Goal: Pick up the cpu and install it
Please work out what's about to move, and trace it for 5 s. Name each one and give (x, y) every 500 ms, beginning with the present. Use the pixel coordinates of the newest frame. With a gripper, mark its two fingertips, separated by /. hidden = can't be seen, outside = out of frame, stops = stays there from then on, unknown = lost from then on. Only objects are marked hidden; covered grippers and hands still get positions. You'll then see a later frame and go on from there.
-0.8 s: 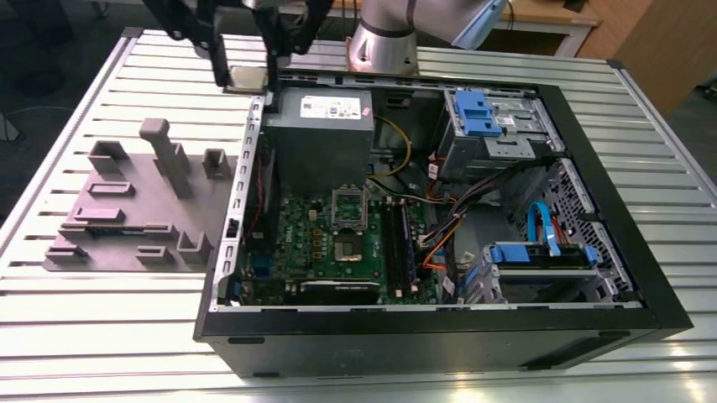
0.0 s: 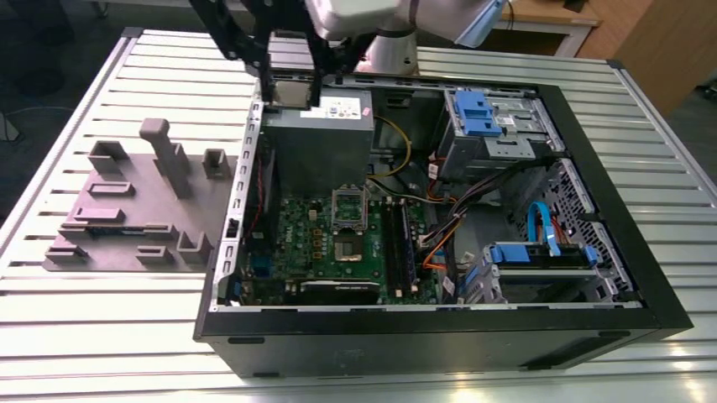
silver square CPU: (291, 94) (320, 104) (344, 112) (364, 119) (386, 126) (404, 131) (410, 133) stops
gripper: (316, 104)/(275, 100) (341, 112)/(301, 108) (364, 120)/(325, 116) (386, 127)/(348, 123) (407, 132)/(371, 129) (427, 137)/(391, 134) stops

